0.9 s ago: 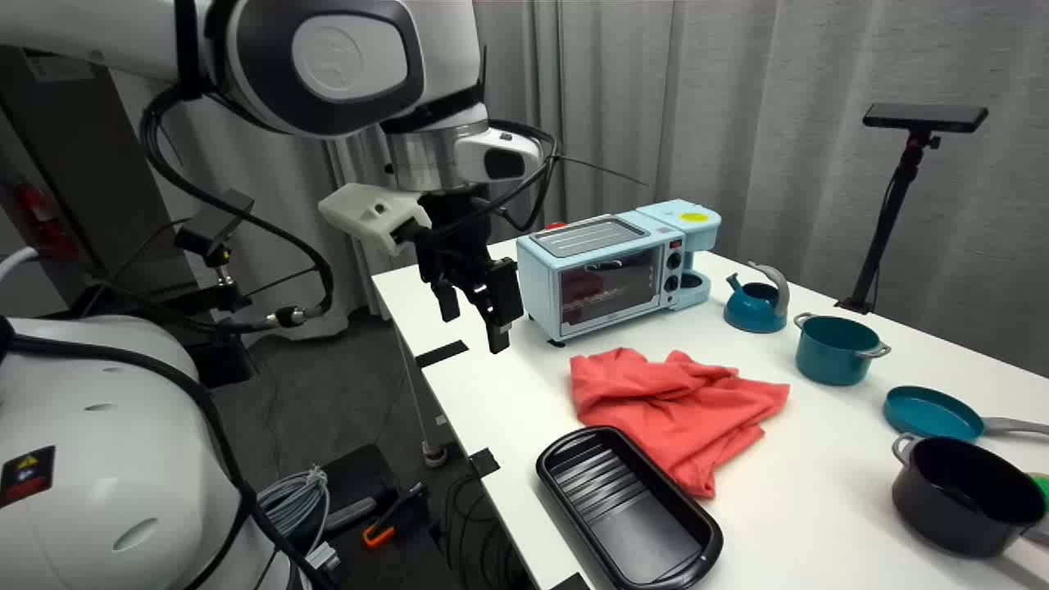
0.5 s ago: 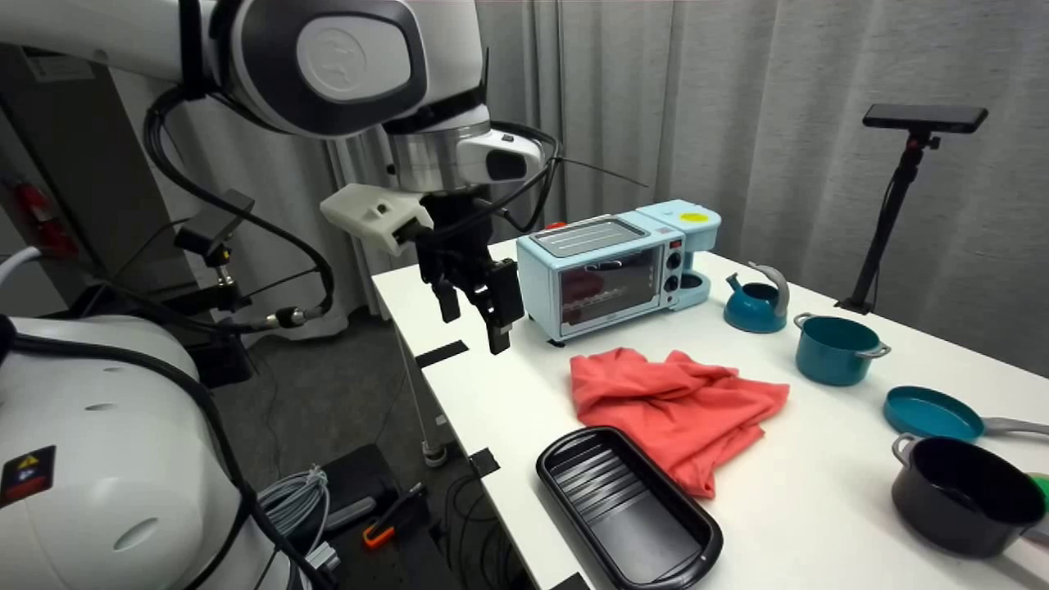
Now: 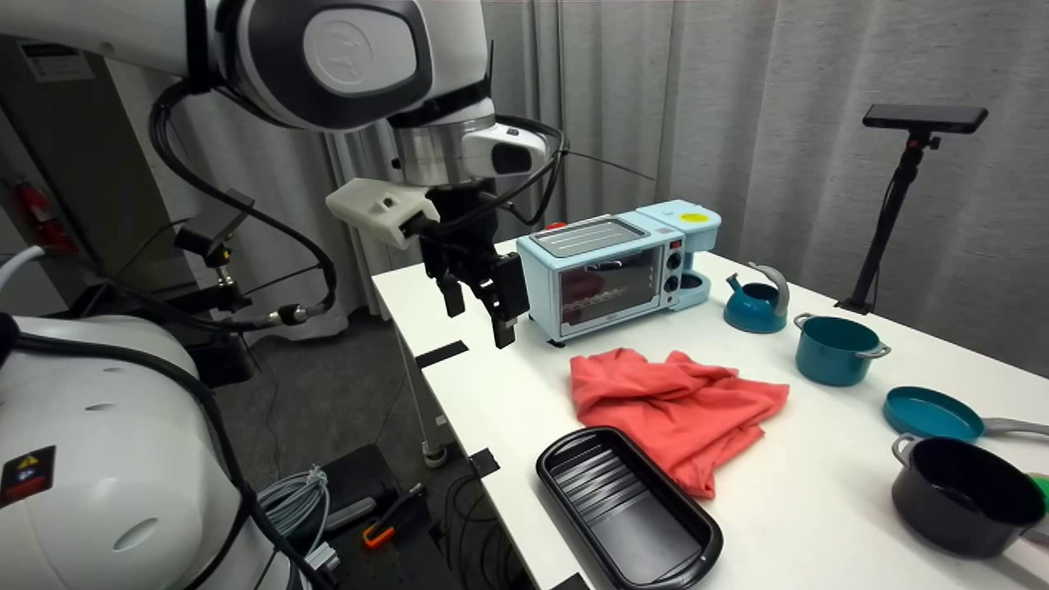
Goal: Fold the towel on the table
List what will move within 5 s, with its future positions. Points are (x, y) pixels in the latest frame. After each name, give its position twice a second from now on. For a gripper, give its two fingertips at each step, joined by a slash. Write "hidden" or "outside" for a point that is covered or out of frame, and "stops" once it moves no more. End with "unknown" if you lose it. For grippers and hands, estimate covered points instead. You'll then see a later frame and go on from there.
black robot gripper: (456, 313)/(505, 344) (514, 314)/(563, 341) (572, 315)/(622, 338) (580, 316)/(628, 339) (579, 318)/(626, 340) (579, 321)/(624, 342) (577, 343)/(621, 364) (578, 357)/(620, 377) (590, 358)/(615, 370) (610, 347)/(616, 351) (636, 324)/(642, 327)

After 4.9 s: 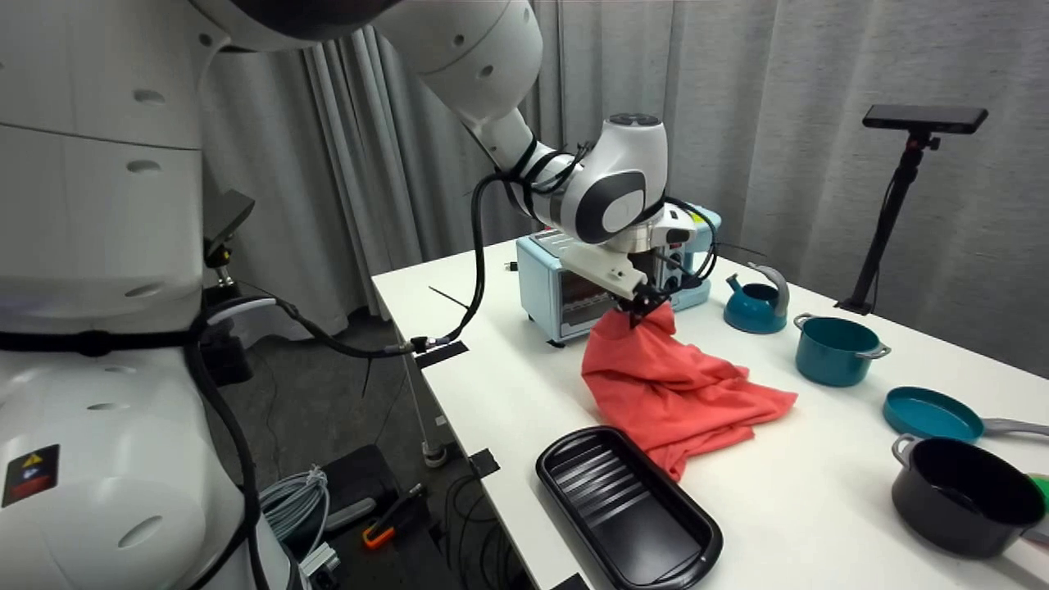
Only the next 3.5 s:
red towel: (674, 395) (691, 390) (695, 403) (701, 419) stops
black robot gripper: (629, 325)/(636, 328) (679, 320)/(685, 323) (690, 354)/(697, 357) (710, 414)/(717, 417) (713, 381)/(741, 396) (716, 341)/(765, 369) (707, 293)/(767, 322) (694, 271)/(755, 297)

